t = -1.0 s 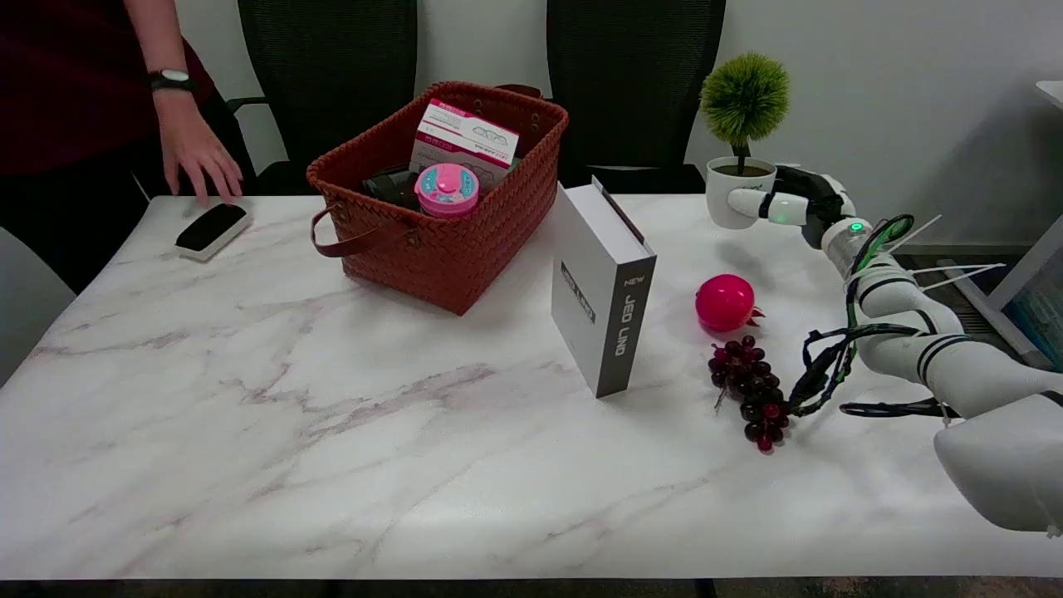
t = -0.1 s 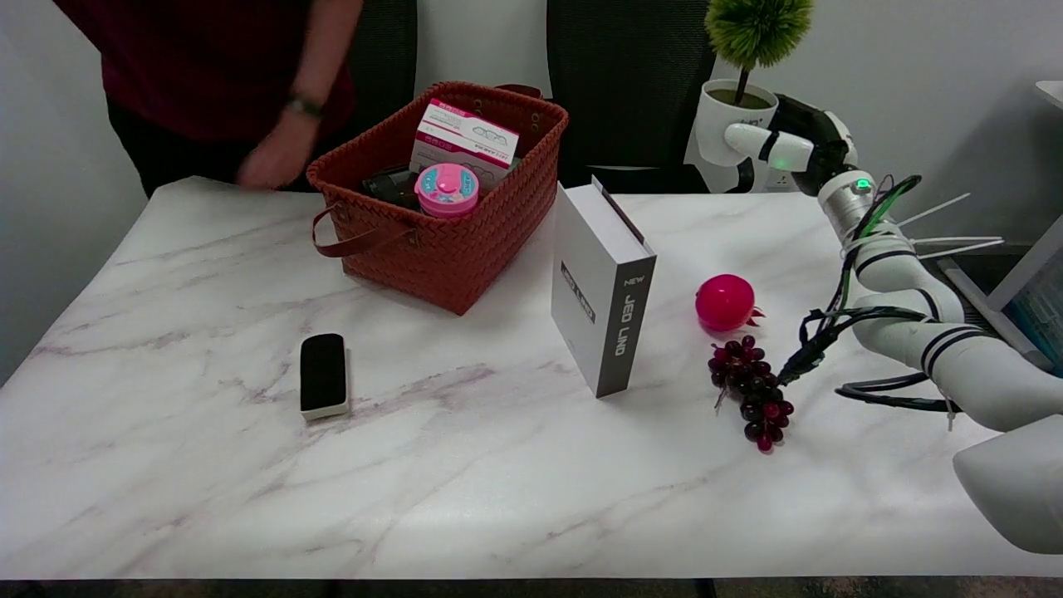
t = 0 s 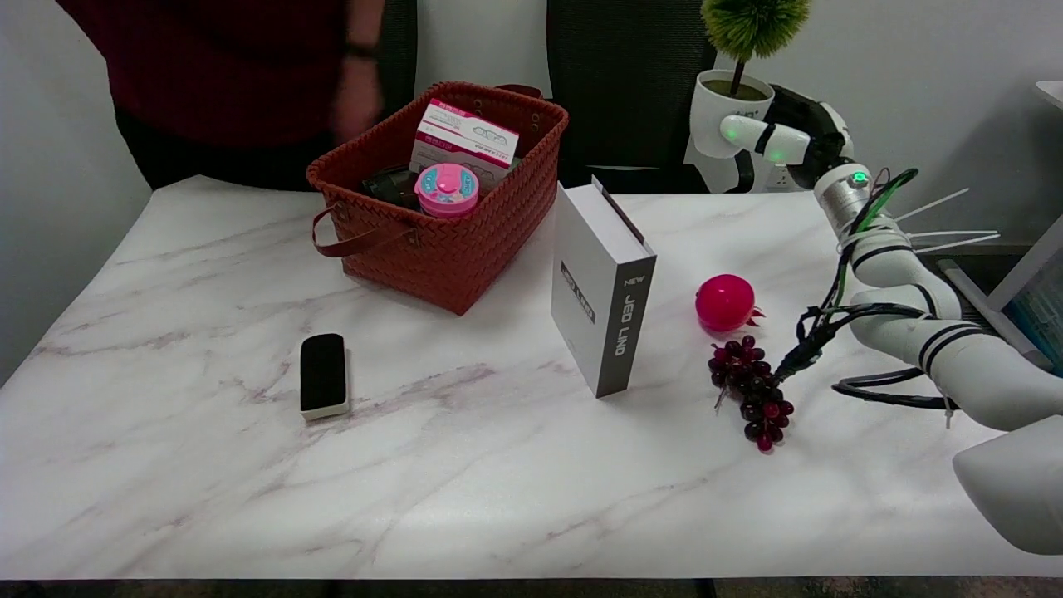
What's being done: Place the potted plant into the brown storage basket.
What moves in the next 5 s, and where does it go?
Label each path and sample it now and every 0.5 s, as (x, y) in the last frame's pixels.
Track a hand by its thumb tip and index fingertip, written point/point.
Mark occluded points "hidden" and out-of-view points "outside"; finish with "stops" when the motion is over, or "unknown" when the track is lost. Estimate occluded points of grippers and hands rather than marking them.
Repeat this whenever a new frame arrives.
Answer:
small green plant in white pot: (742, 65) (706, 33) (664, 13) (603, 5) (536, 5) (472, 3) hidden hidden hidden (419, 10) (448, 22)
white and black robot hand: (723, 128)/(736, 91) (694, 86)/(703, 45) (668, 38)/(673, 2) (625, 0)/(621, 0) (573, 0)/(556, 0) (499, 0)/(482, 2) outside outside outside (450, 7)/(439, 13) (467, 23)/(468, 25)

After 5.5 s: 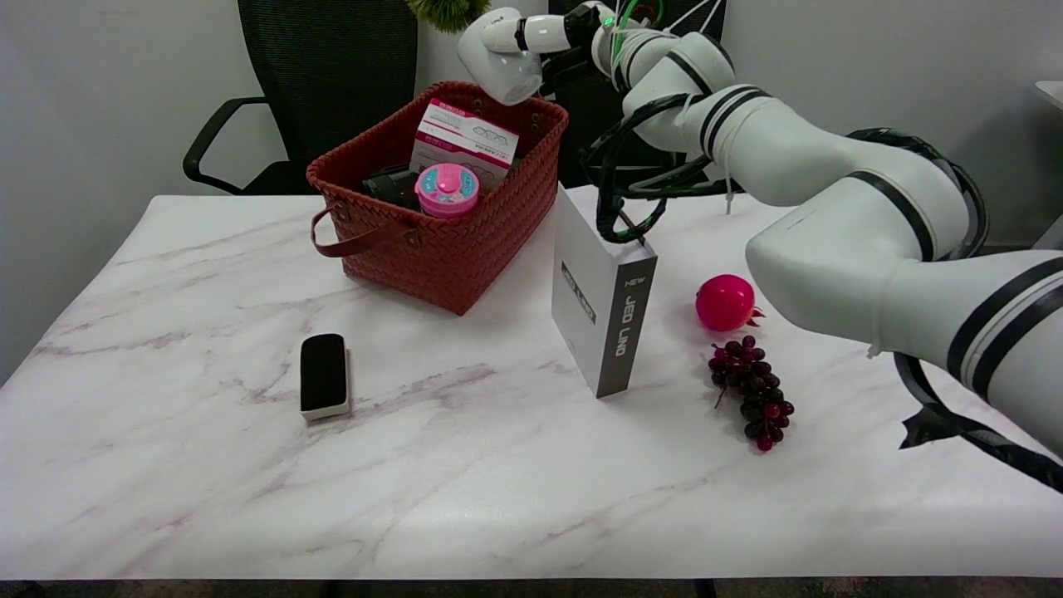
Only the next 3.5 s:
small green plant in white pot: (477, 35) (465, 60) (454, 86) (446, 108) (449, 115) (458, 138) stops
white and black robot hand: (483, 40)/(497, 37) (476, 49)/(493, 51) (469, 59)/(490, 65) (467, 66)/(488, 76) (488, 66)/(497, 72) (481, 65)/(501, 70) (480, 43)/(502, 42) outside

